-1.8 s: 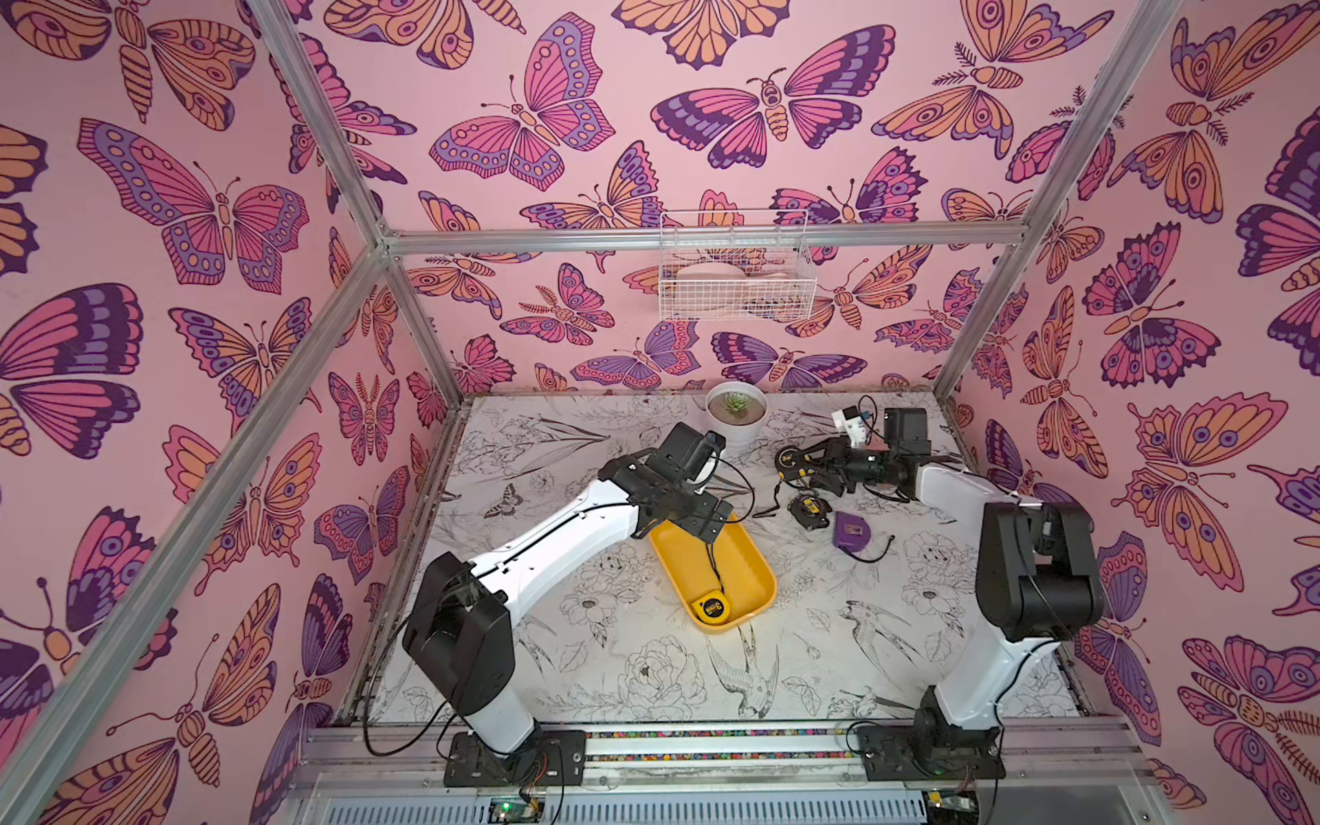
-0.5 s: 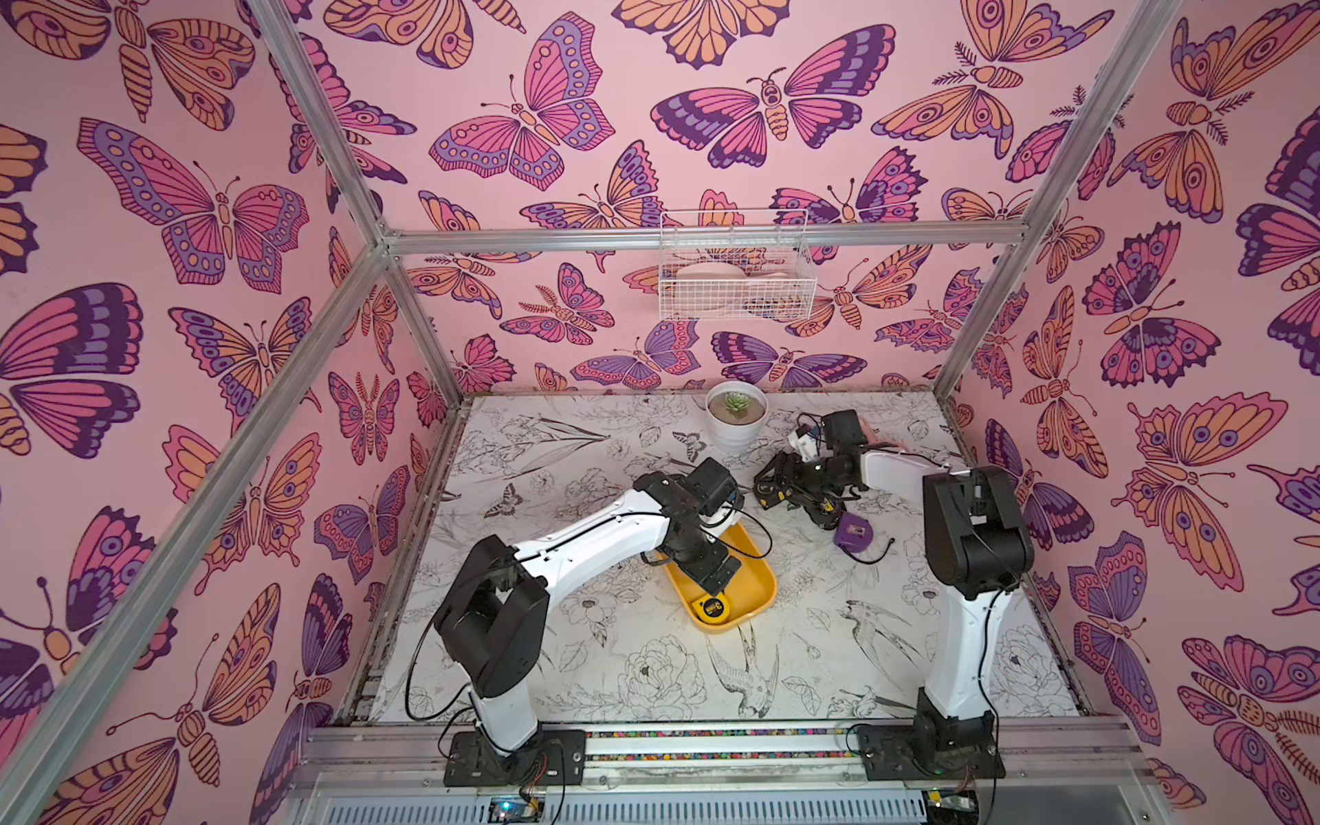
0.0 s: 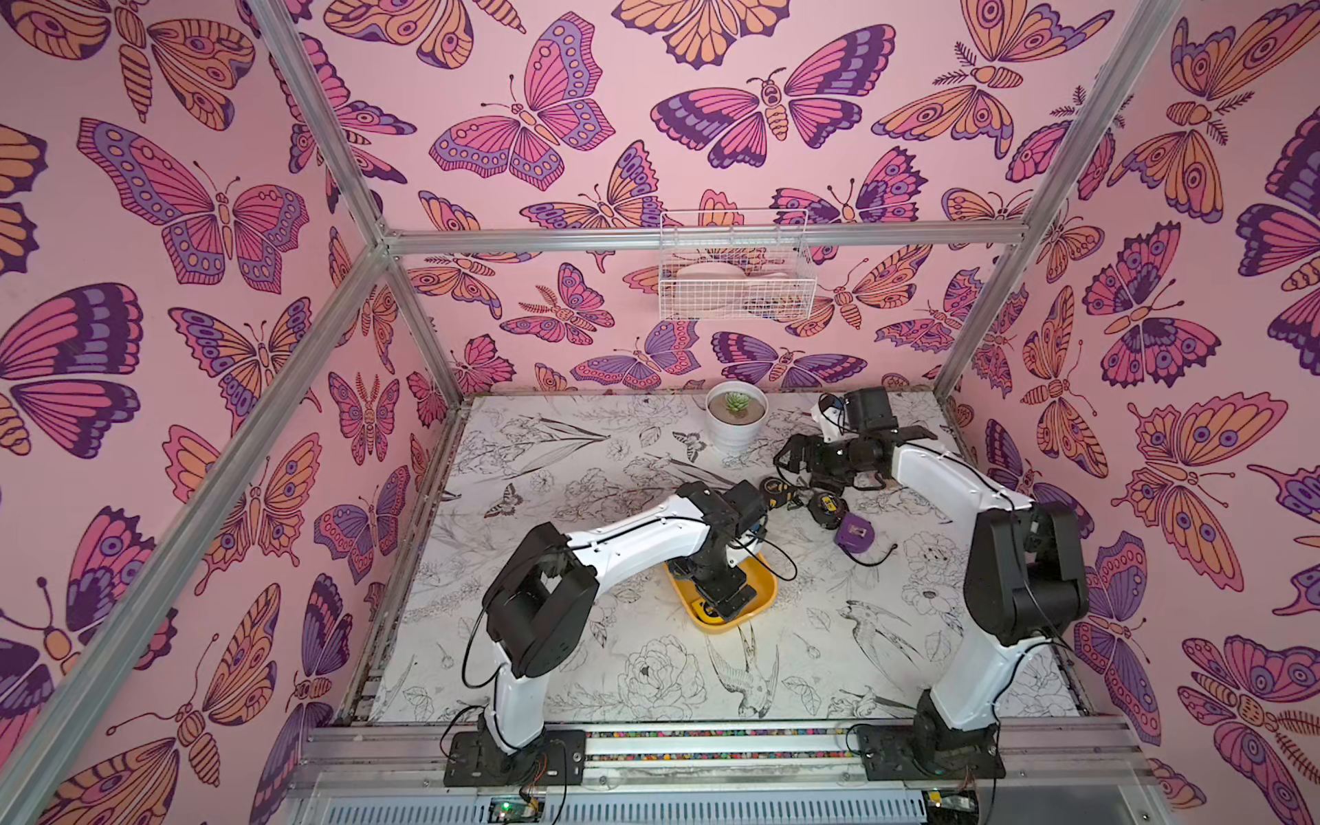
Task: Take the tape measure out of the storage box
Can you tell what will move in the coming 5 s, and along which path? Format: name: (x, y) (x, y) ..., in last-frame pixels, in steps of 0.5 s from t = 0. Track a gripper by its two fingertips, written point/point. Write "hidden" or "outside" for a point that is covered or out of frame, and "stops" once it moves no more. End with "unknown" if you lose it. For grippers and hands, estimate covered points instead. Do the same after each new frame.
yellow tape measure: (712, 606) (716, 608) (705, 588) (699, 583) (695, 580) (695, 583) (711, 560) (726, 540) (728, 540) (732, 540) (722, 564)
robot's left gripper: (695, 579)/(733, 617) (698, 591)/(733, 625) (696, 571)/(722, 597) (689, 569)/(725, 595) (689, 577)/(721, 598) (686, 587)/(713, 607) (696, 565)/(721, 584) (714, 537)/(740, 555) stops
robot's right gripper: (774, 461)/(811, 471) (786, 462)/(826, 470) (790, 466)/(831, 473) (792, 465)/(833, 472) (792, 465)/(832, 471) (792, 464)/(832, 471) (790, 466)/(829, 473) (776, 493)/(791, 510) (738, 517)/(749, 531) (732, 523)/(740, 535) (726, 528)/(731, 538)

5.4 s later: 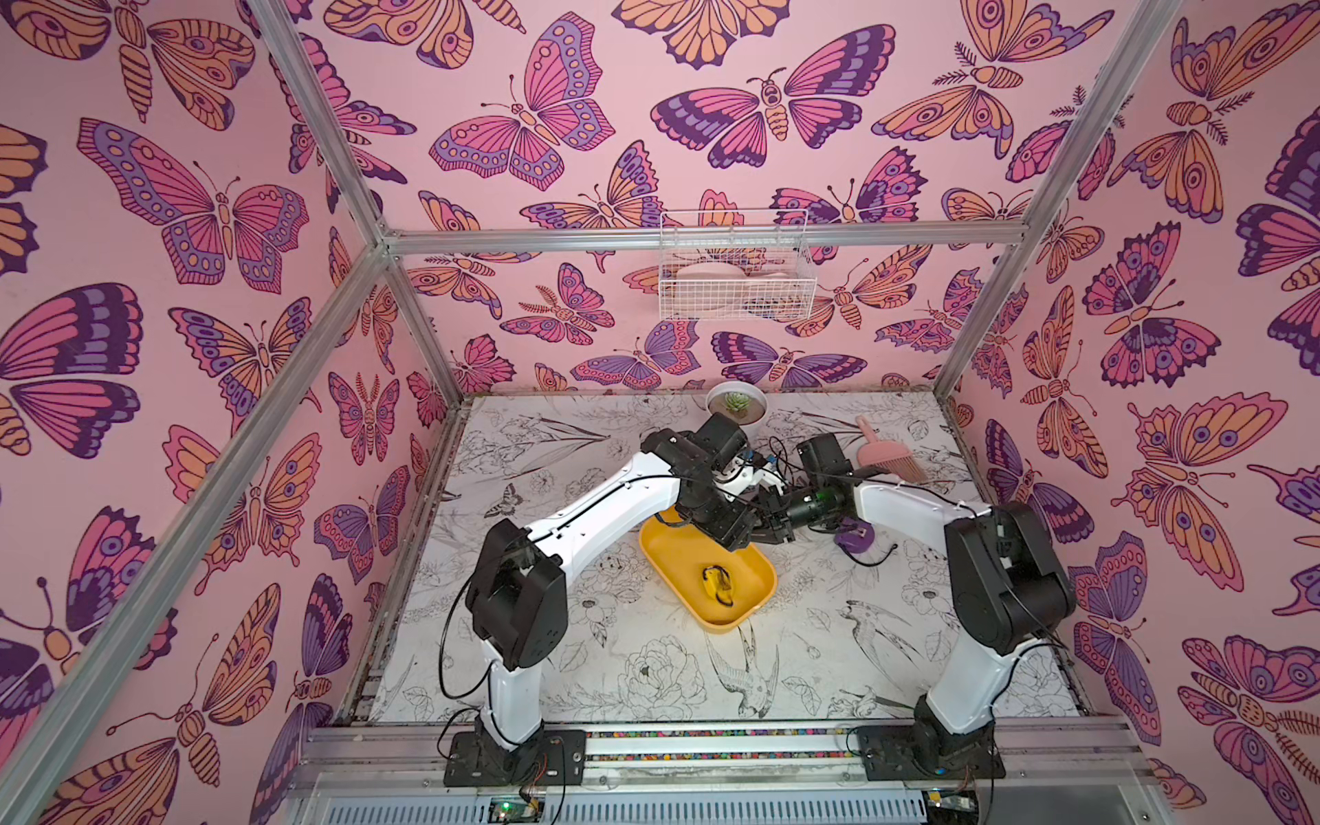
yellow tape measure: (714, 584) (724, 582) (728, 577) (732, 579) (732, 578) (728, 564) (729, 542) (733, 542) (738, 542) (742, 542) (763, 532)
robot's left gripper: (716, 525)/(746, 545) (685, 548)/(721, 570) (704, 570)/(741, 594) (706, 571)/(743, 599) (709, 570)/(734, 592) (701, 556)/(727, 576) (712, 529)/(739, 550) (717, 532)/(743, 552) (721, 531)/(746, 549) (722, 532)/(747, 550) (688, 497)/(734, 523)
robot's right gripper: (726, 529)/(730, 535) (742, 523)/(757, 536) (755, 481)/(774, 493) (761, 484)/(784, 497) (761, 488)/(785, 501) (777, 500)/(795, 517) (737, 522)/(753, 536) (733, 519)/(744, 531) (728, 526)/(735, 536) (730, 534)/(734, 539) (766, 497)/(770, 503)

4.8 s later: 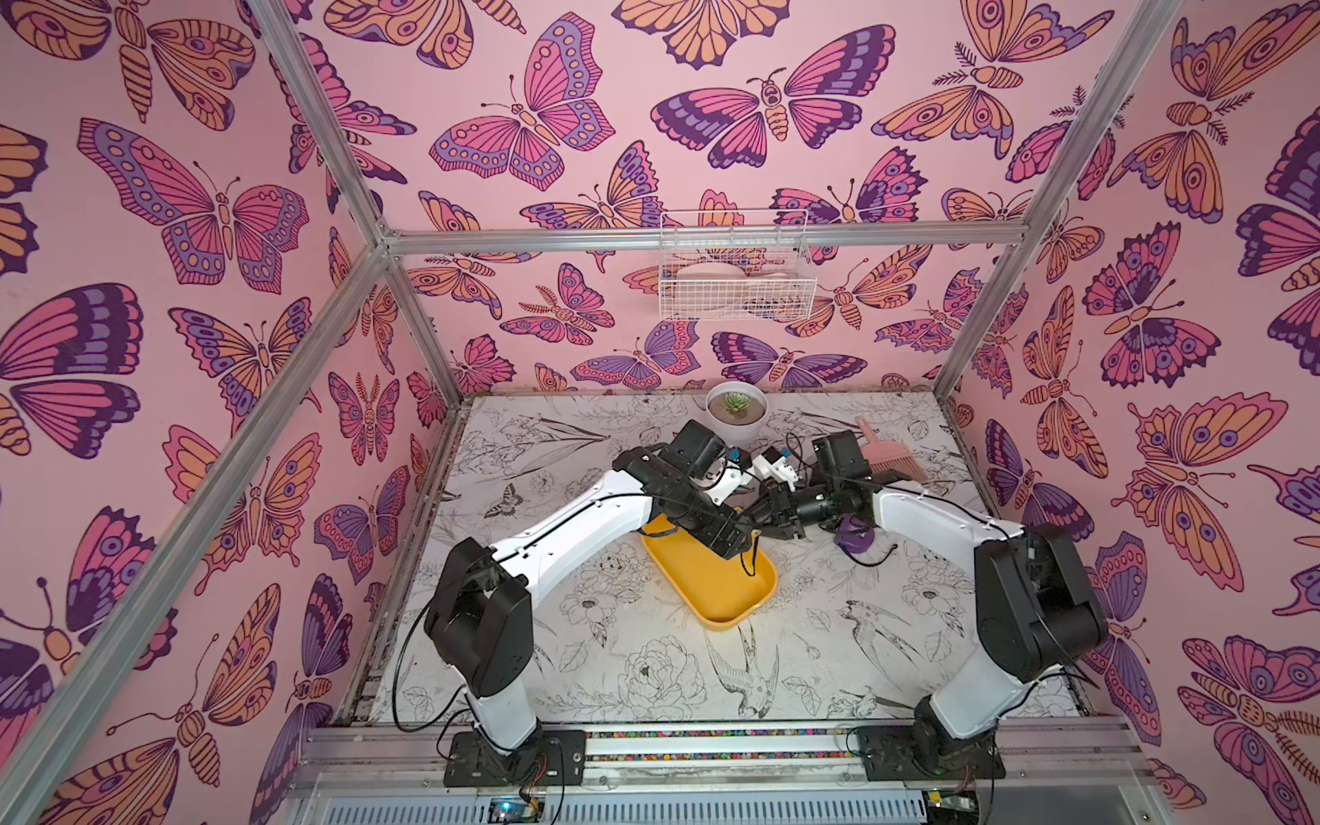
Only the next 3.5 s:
yellow tape measure: (751, 536) (782, 525) (793, 543) stops
robot's left gripper: (710, 521)/(749, 547) (649, 484)/(700, 504) (628, 487)/(680, 503) (573, 491)/(628, 495) (496, 529)/(549, 523) (515, 512)/(566, 510) stops
robot's right gripper: (736, 522)/(739, 527) (782, 514)/(788, 520) (787, 538)/(799, 546) (798, 506)/(837, 519) (879, 514)/(934, 528) (878, 498)/(931, 509) (870, 501)/(922, 508) (870, 497)/(921, 504)

